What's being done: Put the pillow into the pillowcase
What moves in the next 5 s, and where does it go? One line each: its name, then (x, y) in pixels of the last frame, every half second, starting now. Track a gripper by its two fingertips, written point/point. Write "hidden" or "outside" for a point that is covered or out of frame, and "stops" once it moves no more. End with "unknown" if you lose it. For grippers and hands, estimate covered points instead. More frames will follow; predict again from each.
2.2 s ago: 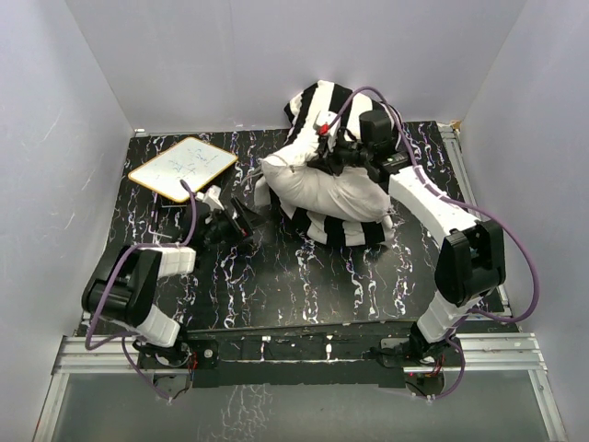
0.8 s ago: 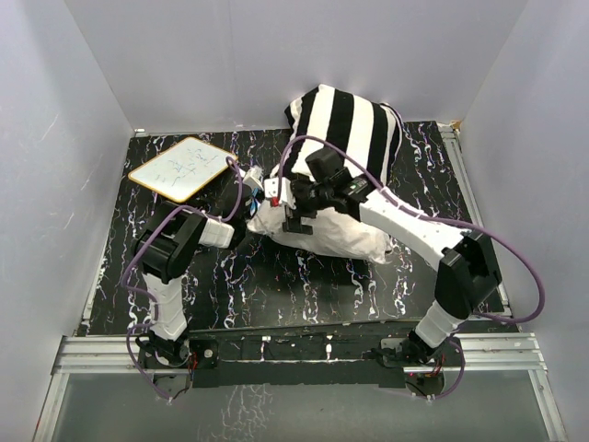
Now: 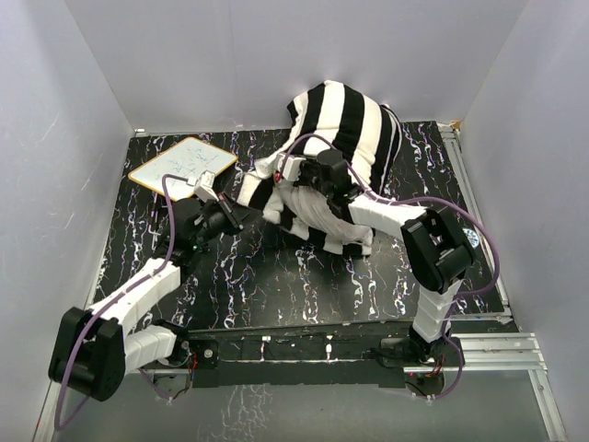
white pillow: (337, 168) (342, 168) (348, 168) (350, 168) (353, 172) (355, 172) (360, 164) (359, 164) stops
black and white striped pillowcase: (337, 162) (343, 162) (345, 162) (349, 159) (351, 150) (353, 148) (356, 152) stops
robot's left gripper: (262, 212)/(263, 212) (255, 234)/(267, 229) (282, 230)/(293, 222) (312, 199)/(313, 198) (317, 193)/(318, 192) (313, 194)/(314, 194) (300, 191)/(300, 190) (286, 203)/(287, 202) (277, 220)/(280, 218) (274, 208)/(289, 200) (286, 206)/(295, 200)
robot's right gripper: (306, 160)/(307, 156) (311, 182)/(312, 178) (316, 172)/(318, 169) (317, 171)/(320, 165) (316, 188)/(323, 154) (318, 192)/(320, 186) (334, 149)/(336, 144) (324, 162)/(325, 158) (308, 186)/(309, 181) (307, 191)/(309, 187) (306, 192)/(308, 188)

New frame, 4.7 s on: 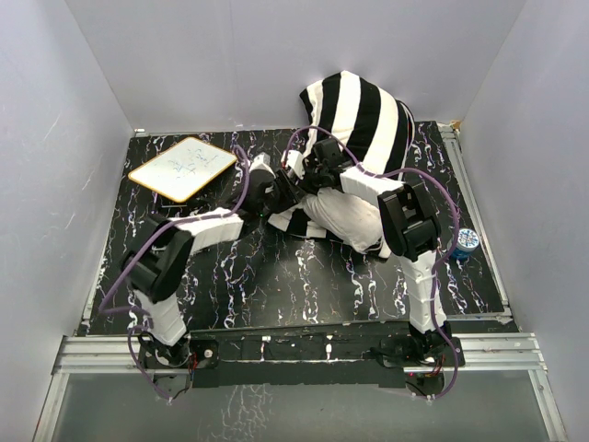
white pillow: (355, 164) (355, 164) (355, 164) (356, 164) (357, 164) (361, 164) (365, 165) (367, 167) (366, 172) (365, 175) (359, 161)
robot's left gripper: (293, 197)/(303, 192) (286, 201)/(298, 194) (293, 195)/(296, 193) (290, 191)/(292, 191) (295, 191)/(296, 189) (316, 195)/(316, 194) (322, 197)/(322, 196) (315, 193)/(315, 192) (315, 193)/(315, 191) (315, 193)/(315, 191) (309, 197)/(309, 196)
robot's right gripper: (307, 192)/(308, 188) (306, 192)/(308, 189) (306, 192)/(308, 189) (312, 185)/(314, 181) (307, 192)/(308, 188) (305, 201)/(307, 196) (316, 200)/(321, 191) (322, 191)/(329, 177) (322, 181)/(331, 157) (343, 234)/(344, 201) (333, 180)/(335, 176)

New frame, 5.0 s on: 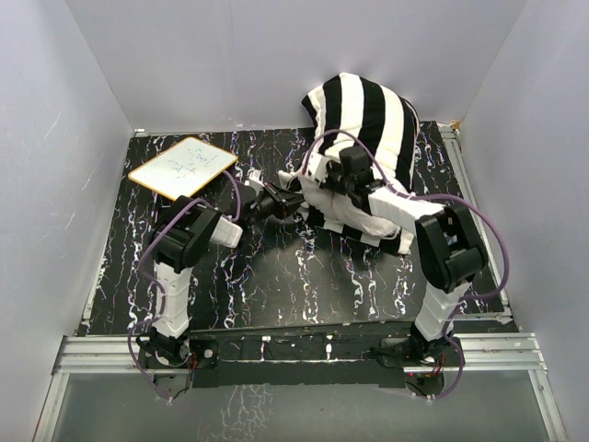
white pillow: (359, 160) (356, 158) (349, 161) (342, 164) (342, 164) (343, 165) (343, 165) (343, 165) (344, 165) stops
black and white striped pillowcase: (357, 157) (354, 157) (348, 158) (342, 159) (343, 159) (344, 159) stops
robot's left gripper: (309, 197)/(309, 196) (306, 189)/(306, 187) (277, 171)/(277, 169) (281, 134)/(281, 133) (261, 210)/(271, 202) (261, 217)/(273, 207) (273, 213)/(275, 212) (275, 211)/(276, 210) (272, 207)/(273, 206) (281, 186)/(282, 185) (266, 208)/(280, 197)
robot's right gripper: (333, 177)/(335, 173) (318, 173)/(320, 170) (308, 181)/(310, 177) (291, 203)/(292, 200) (293, 203)/(295, 199) (295, 205)/(297, 200) (295, 208)/(298, 200) (282, 210)/(290, 187) (295, 183)/(297, 180) (292, 184)/(293, 181) (290, 187)/(292, 183)

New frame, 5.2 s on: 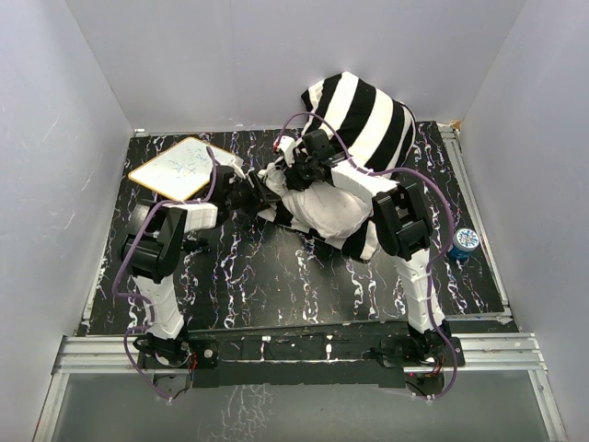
robot's left gripper: (271, 204)/(280, 197) (280, 197)/(281, 196) (299, 177)/(300, 176) (261, 200)/(269, 194) (281, 235)/(290, 229) (281, 237)/(290, 227) (275, 228)/(286, 218) (280, 215)/(288, 207) (283, 207)/(284, 206) (287, 205)/(288, 204) (281, 205)/(283, 204)
robot's right gripper: (290, 187)/(292, 184) (294, 183)/(296, 180) (289, 184)/(296, 176) (295, 196)/(306, 176) (318, 211)/(317, 178) (327, 229)/(331, 197) (316, 190)/(318, 186) (314, 191)/(315, 187) (312, 193)/(314, 187) (293, 217)/(296, 184) (303, 178)/(305, 173)

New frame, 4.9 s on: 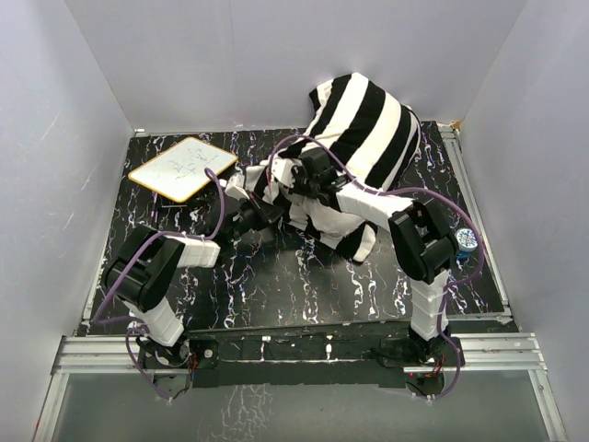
white pillow: (352, 158) (352, 155) (351, 154) (351, 154) (351, 154) (356, 157) (359, 167) (359, 169) (348, 159) (339, 150) (340, 151)
robot's left gripper: (283, 209)/(284, 209) (282, 199)/(283, 198) (256, 200)/(268, 189) (258, 183)/(272, 172) (268, 181)/(269, 180) (288, 179)/(289, 178) (260, 189)/(270, 183) (281, 222)/(293, 221) (286, 238)/(298, 238) (310, 225)/(326, 228) (320, 220)/(347, 219)
robot's right gripper: (305, 184)/(306, 179) (294, 182)/(295, 178) (293, 184)/(294, 180) (292, 186)/(294, 182) (296, 185)/(297, 182) (299, 193)/(301, 185) (319, 202)/(321, 181) (360, 236)/(358, 202) (345, 189)/(346, 186) (314, 174)/(315, 172) (312, 176)/(314, 173)

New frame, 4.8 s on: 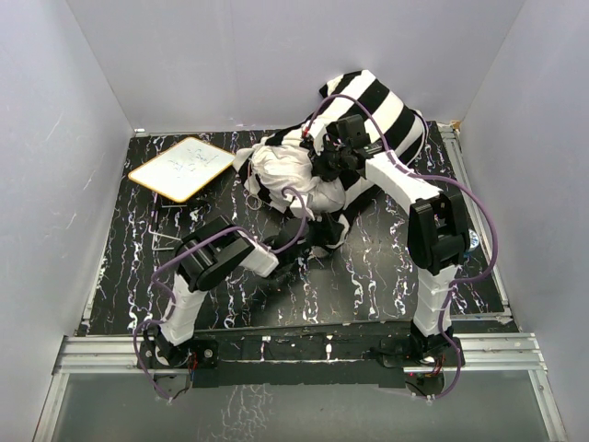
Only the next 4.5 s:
white pillow: (339, 150) (343, 151) (348, 153) (373, 152) (372, 152) (372, 153) (373, 154) (369, 160) (363, 168) (361, 173)
black and white striped pillowcase: (345, 152) (351, 153) (356, 155) (377, 159) (378, 159) (379, 159) (380, 159) (375, 167) (368, 178) (366, 183)
robot's left gripper: (321, 224)/(343, 225) (328, 216)/(331, 216) (307, 210)/(309, 211) (286, 205)/(293, 208) (292, 240)/(307, 229) (313, 222)/(319, 210) (310, 223)/(311, 222) (292, 220)/(294, 220) (273, 243)/(274, 242) (265, 261)/(281, 254)
robot's right gripper: (313, 175)/(315, 173) (312, 176)/(314, 174) (314, 166)/(316, 163) (332, 185)/(333, 179) (325, 195)/(330, 180) (320, 198)/(325, 175) (321, 213)/(327, 183) (323, 177)/(324, 173) (314, 213)/(315, 209) (312, 225)/(312, 221)

